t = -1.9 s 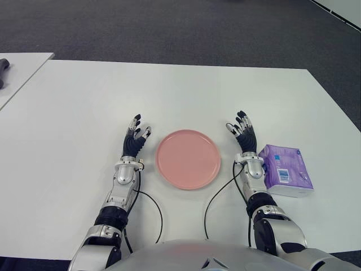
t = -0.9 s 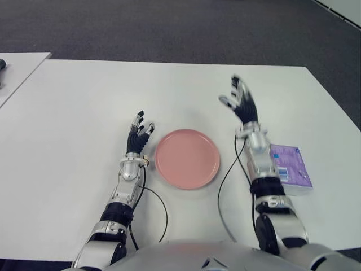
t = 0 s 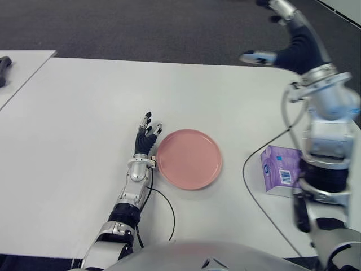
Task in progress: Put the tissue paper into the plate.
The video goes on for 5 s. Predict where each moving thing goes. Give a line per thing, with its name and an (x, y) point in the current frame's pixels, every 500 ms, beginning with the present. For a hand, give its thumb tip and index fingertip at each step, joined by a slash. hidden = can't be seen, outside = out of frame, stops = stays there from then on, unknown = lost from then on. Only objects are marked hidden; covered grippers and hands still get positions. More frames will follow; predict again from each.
purple tissue pack: (285, 170) (285, 170) (285, 170) (285, 170) (285, 170) (285, 170) (285, 170) (285, 170) (284, 168) (281, 165) (280, 164)
left robot hand: (160, 124)/(149, 112) (157, 125)/(147, 113) (156, 125)/(146, 113) (156, 125)/(146, 113) (155, 125)/(145, 113) (154, 124)/(144, 112) (154, 124)/(143, 112) (152, 123)/(141, 111) (152, 124)/(141, 112) (150, 124)/(140, 112) (149, 124)/(138, 112)
right robot hand: (240, 58)/(257, 2) (296, 77)/(310, 22) (300, 103)/(303, 50) (304, 129)/(297, 78) (299, 145)/(275, 88) (296, 142)/(274, 85) (294, 140)/(272, 84) (296, 184)/(279, 142) (287, 190)/(274, 153) (279, 185)/(273, 151) (278, 184)/(273, 149)

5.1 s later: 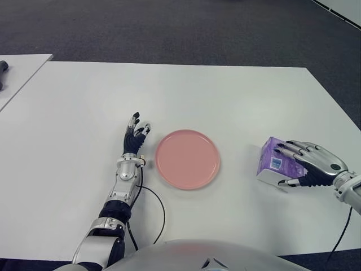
right robot hand: (278, 183)/(274, 149) (278, 179)/(275, 145) (272, 181)/(270, 147) (261, 183)/(260, 150) (254, 185)/(254, 152) (253, 185)/(253, 152) (253, 184)/(254, 152) (252, 183)/(254, 151) (263, 163)/(268, 130) (273, 149)/(282, 114) (291, 138)/(304, 94)

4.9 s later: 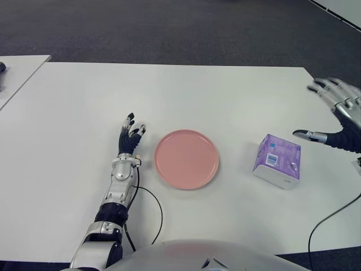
purple tissue pack: (278, 162) (278, 162) (278, 162) (278, 162) (278, 162) (278, 161) (281, 159) (285, 158) stops
right robot hand: (293, 133)/(307, 87) (283, 155)/(293, 122) (279, 163)/(284, 130) (272, 173)/(275, 141) (268, 178)/(271, 148) (267, 177)/(271, 148) (269, 174)/(274, 147) (272, 173)/(278, 146) (275, 174)/(279, 145) (276, 177)/(279, 145) (273, 176)/(276, 144)

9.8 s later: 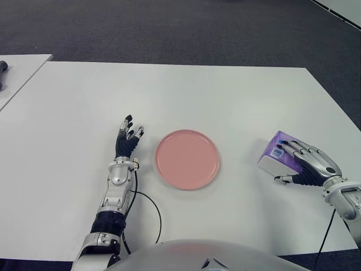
purple tissue pack: (283, 158) (283, 158) (283, 158) (283, 158) (283, 158) (283, 158) (283, 158) (280, 155) (273, 147) (249, 133) (241, 132)
right robot hand: (274, 178)/(276, 146) (274, 178)/(276, 145) (274, 178)/(276, 145) (274, 178)/(276, 145) (273, 178)/(276, 145) (273, 178)/(275, 145) (272, 178)/(275, 145) (269, 173)/(273, 142) (257, 157)/(266, 133) (231, 136)/(245, 121) (224, 135)/(237, 121)

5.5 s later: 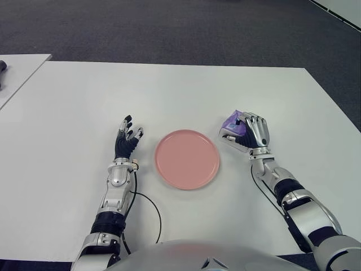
purple tissue pack: (240, 132) (239, 132) (239, 133) (235, 136) (233, 115) (230, 94) (207, 113) (188, 130) (186, 143) (183, 156) (181, 164)
right robot hand: (222, 137)/(236, 123) (222, 137)/(236, 125) (221, 138)/(236, 126) (217, 141)/(233, 128) (214, 119)/(236, 108) (212, 96)/(239, 89) (192, 111)/(218, 100) (176, 126)/(200, 112) (175, 142)/(194, 126) (173, 159)/(188, 141) (173, 169)/(185, 149)

